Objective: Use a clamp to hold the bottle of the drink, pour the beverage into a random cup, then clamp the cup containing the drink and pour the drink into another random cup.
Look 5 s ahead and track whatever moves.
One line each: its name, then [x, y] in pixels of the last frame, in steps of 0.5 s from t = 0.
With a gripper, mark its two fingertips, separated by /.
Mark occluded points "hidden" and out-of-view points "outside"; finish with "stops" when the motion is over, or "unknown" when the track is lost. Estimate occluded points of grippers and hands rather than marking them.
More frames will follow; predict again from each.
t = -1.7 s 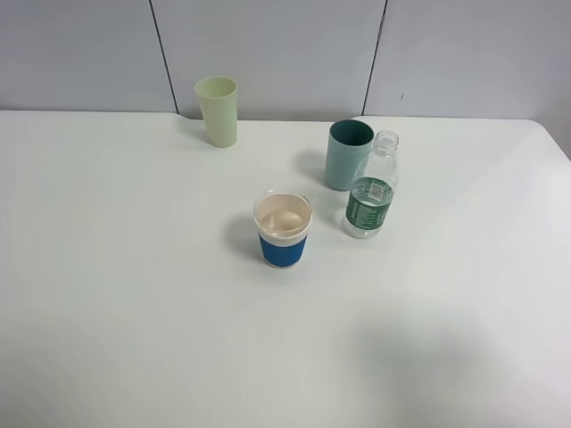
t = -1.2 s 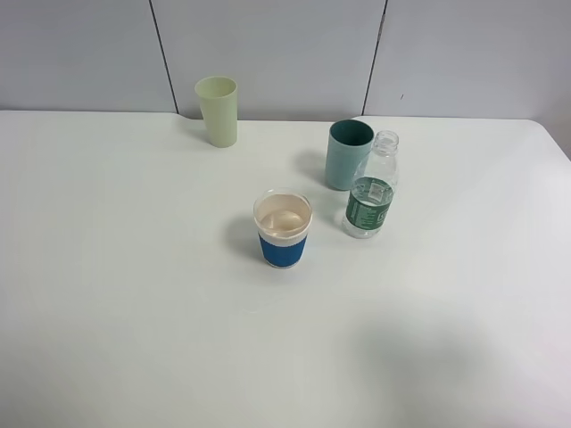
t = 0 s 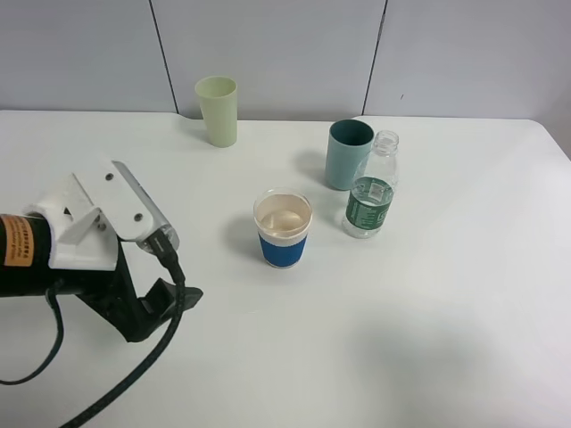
clear cup with blue sleeve: [283, 229] [283, 229] [283, 229] [283, 229] [283, 229] [283, 229] [283, 229] [283, 229] [283, 228] [277, 224] [241, 197]
black two-finger gripper: [203, 292]/[147, 222] [244, 283]/[192, 216] [275, 277]/[226, 214] [285, 274]/[236, 213] [290, 274]/[241, 214] [299, 271]/[251, 214] [311, 266]/[264, 211] [316, 256]/[272, 210] [315, 242]/[279, 209] [304, 233]/[273, 208] [268, 199]/[238, 180]

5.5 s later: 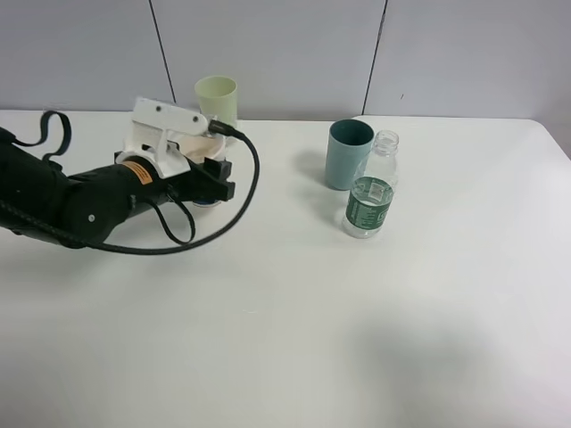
clear cup with blue sleeve: [203, 169] [149, 121] [135, 66] [140, 69] [150, 73] [160, 70] [166, 61] [169, 49] [169, 42] [168, 37] [168, 32]
black two-finger gripper: [231, 164]/[201, 151] [172, 112]/[145, 108] [160, 58]/[134, 57] [165, 64]/[140, 60] [176, 72]/[151, 65] [186, 76]/[162, 66] [189, 73]/[166, 59] [189, 66]/[167, 49] [187, 60]/[166, 42] [187, 57]/[165, 37] [187, 53]/[165, 32]

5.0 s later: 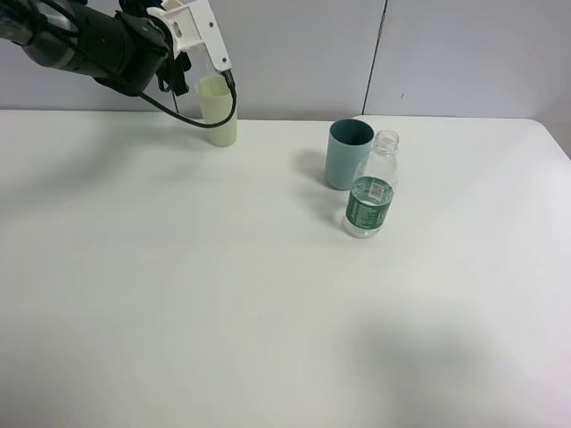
clear cup with blue sleeve: [168, 32] [168, 30] [169, 25] [171, 19] [174, 14] [176, 9] [181, 3] [163, 4] [129, 23] [117, 83] [123, 145]
black two-finger gripper: [186, 53]/[165, 31] [187, 51]/[166, 29] [187, 47]/[166, 24] [187, 40]/[168, 18] [188, 32]/[169, 12] [190, 24]/[171, 5] [193, 16]/[174, 1] [184, 25]/[159, 2] [169, 37]/[123, 10] [159, 88]/[107, 66] [160, 147]/[109, 127]

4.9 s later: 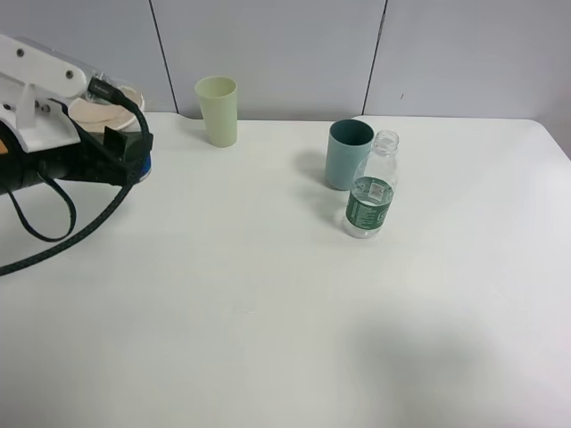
clear cup with blue sleeve: [114, 136] [149, 173] [189, 199] [201, 221] [210, 236] stops
black two-finger gripper: [153, 136]/[100, 119] [184, 181]/[139, 153] [219, 209]/[180, 178] [230, 233]/[192, 201] [238, 249]/[201, 217] [239, 254]/[200, 217] [231, 260]/[184, 208] [204, 248]/[154, 193] [157, 176]/[87, 127] [79, 108]/[22, 62] [23, 92]/[0, 49]

